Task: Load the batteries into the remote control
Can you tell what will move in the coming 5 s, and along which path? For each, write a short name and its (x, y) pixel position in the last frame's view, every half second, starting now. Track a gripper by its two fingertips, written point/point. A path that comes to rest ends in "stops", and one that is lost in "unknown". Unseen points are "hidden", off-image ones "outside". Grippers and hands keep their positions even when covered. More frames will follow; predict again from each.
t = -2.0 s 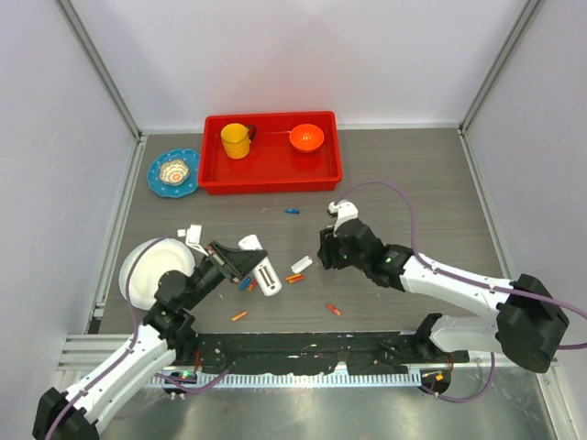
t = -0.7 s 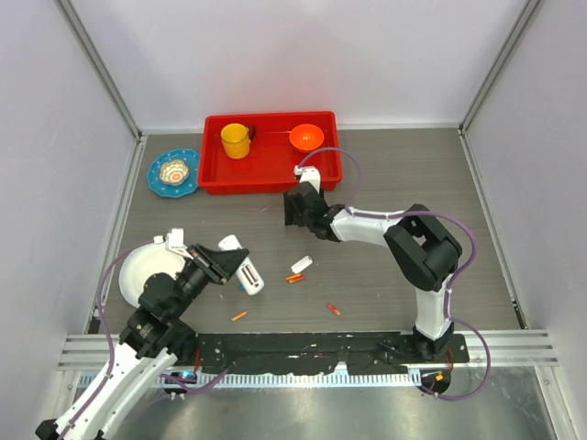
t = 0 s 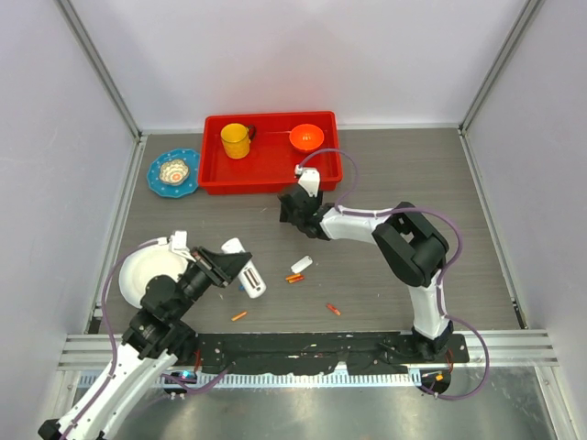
robot's right gripper: (287, 212)/(308, 213) (287, 212)/(306, 214) (285, 212)/(304, 213) (284, 211)/(303, 212) (285, 209)/(300, 210) (290, 213)/(304, 214) (298, 217)/(311, 210) (328, 260)/(341, 252) (335, 266)/(347, 259) (333, 264)/(349, 256) (347, 233)/(369, 241)

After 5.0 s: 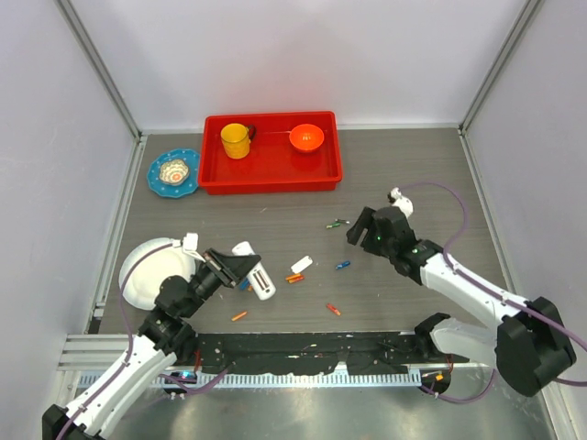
robot's right gripper: (348, 234)/(370, 242) (354, 240)/(374, 248) (359, 259)/(360, 259) (344, 270)/(344, 270) (339, 267)/(339, 267) (329, 264)/(337, 263) (328, 257)/(347, 252) (334, 261)/(351, 256) (340, 260)/(346, 259) (338, 261)/(349, 259) (342, 264)/(351, 263)

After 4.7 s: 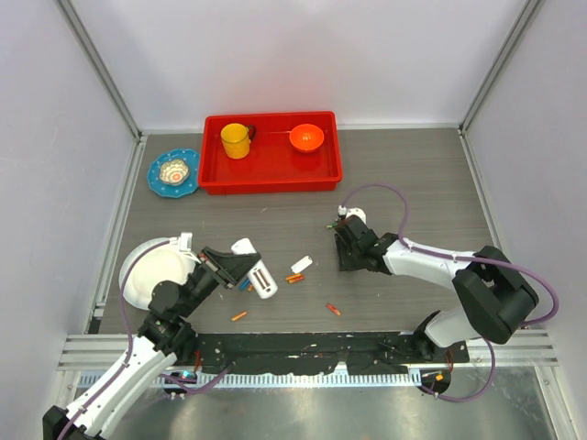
white remote control: (254, 269) (256, 265) (260, 262) (280, 255) (286, 250) (287, 252) (288, 253) (289, 254) stops
blue battery: hidden hidden hidden (318, 253) (307, 263) (293, 261) (293, 262) (293, 263) (294, 265) (295, 267) (297, 269)
robot's left gripper: (257, 252)/(259, 253) (257, 252)/(259, 252) (261, 247)/(263, 246) (284, 240)/(286, 238) (290, 236)/(291, 235) (292, 238)/(293, 236) (293, 240)/(294, 238) (294, 241)/(296, 239) stops
robot's right gripper: (341, 264)/(351, 262) (344, 264)/(349, 263) (346, 264)/(347, 264) (321, 259)/(322, 258) (307, 270)/(307, 269) (298, 272)/(299, 271) (295, 268)/(296, 268) (294, 268)/(295, 268) (293, 269)/(296, 268) (292, 270)/(298, 267) (288, 263)/(296, 260)

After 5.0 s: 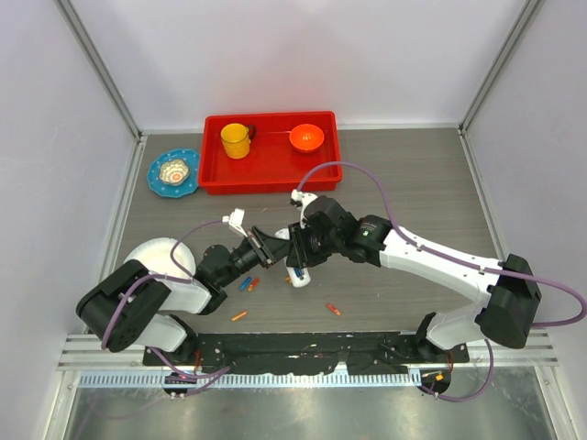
white remote control: (293, 258) (293, 259) (295, 258) (298, 257) (299, 256) (299, 256) (299, 257) (299, 258) (299, 258) (301, 260) (305, 265)
robot's left gripper: (297, 244)/(299, 242) (298, 246)/(300, 244) (303, 242)/(304, 240) (305, 241)/(305, 239) (307, 242)/(307, 240) (307, 242)/(307, 240) (307, 243)/(307, 241) (308, 244)/(308, 242) (309, 245)/(309, 244) (309, 245)/(310, 244) (314, 251)/(314, 251)
robot's right gripper: (288, 263)/(296, 260) (290, 263)/(300, 259) (317, 254)/(331, 244) (311, 281)/(325, 262) (306, 279)/(318, 261) (304, 278)/(316, 261) (302, 277)/(315, 261) (301, 278)/(313, 262) (301, 278)/(311, 265) (301, 278)/(310, 266) (301, 267)/(306, 260)

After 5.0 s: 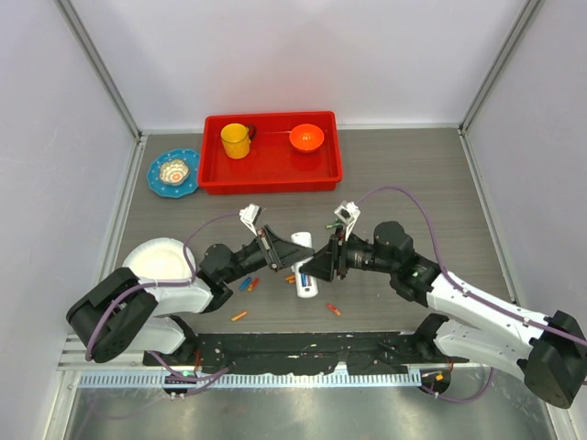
white remote control: (305, 265) (305, 267) (294, 252) (273, 250) (253, 252) (240, 250) (230, 248) (219, 245) (213, 248) stops
blue battery: (304, 277) (304, 280) (294, 264) (276, 261) (257, 263) (246, 261) (237, 257) (227, 254) (220, 256) stops
robot's left gripper: (314, 252)/(314, 251) (315, 254)/(315, 253) (301, 238)/(302, 237) (269, 226)/(269, 225) (256, 238)/(256, 237) (234, 227)/(235, 225) (222, 226)/(224, 222) (215, 229)/(217, 225) (210, 232)/(212, 228) stops
robot's right gripper: (301, 267)/(306, 260) (301, 265)/(311, 254) (316, 256)/(330, 242) (338, 249)/(360, 246) (308, 268)/(326, 260) (274, 282)/(293, 265) (259, 290)/(275, 270) (244, 285)/(261, 265) (236, 285)/(253, 266) (236, 291)/(252, 272) (235, 294)/(253, 272)

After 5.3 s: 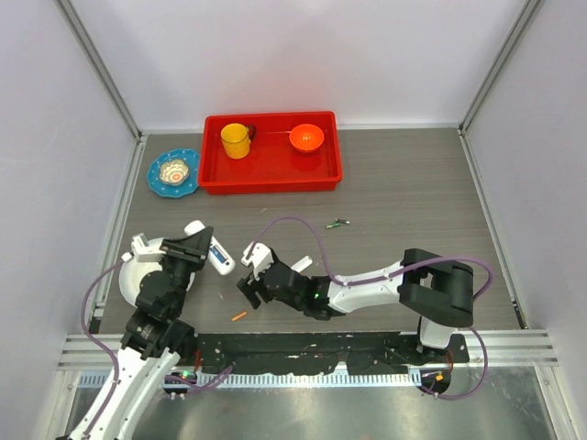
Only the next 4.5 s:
white remote control: (210, 247) (195, 230) (185, 221) (185, 222) (185, 223) (188, 225) (192, 225) (209, 225) (230, 237) (233, 241)
blue battery: (216, 256) (203, 239) (195, 229) (195, 230) (196, 231) (198, 233) (202, 233) (217, 234) (235, 246) (237, 250)
red-orange battery: hidden hidden hidden hidden hidden hidden (264, 289) (273, 294) (278, 299) (281, 300)
robot's left gripper: (207, 230)/(209, 227) (180, 199)/(182, 196) (181, 202)/(183, 198) (181, 203)/(183, 199) (180, 204)/(182, 200) (183, 205)/(185, 202) (187, 206)/(189, 202) (207, 208)/(210, 204) (230, 220)/(232, 217) (233, 224)/(235, 221)
robot's right gripper: (242, 289)/(259, 268) (241, 291)/(256, 271) (236, 293)/(250, 274) (238, 292)/(253, 273) (236, 289)/(250, 273) (239, 286)/(250, 273) (261, 277)/(273, 266) (305, 228)/(320, 226) (329, 237)/(344, 240) (329, 237)/(347, 242)

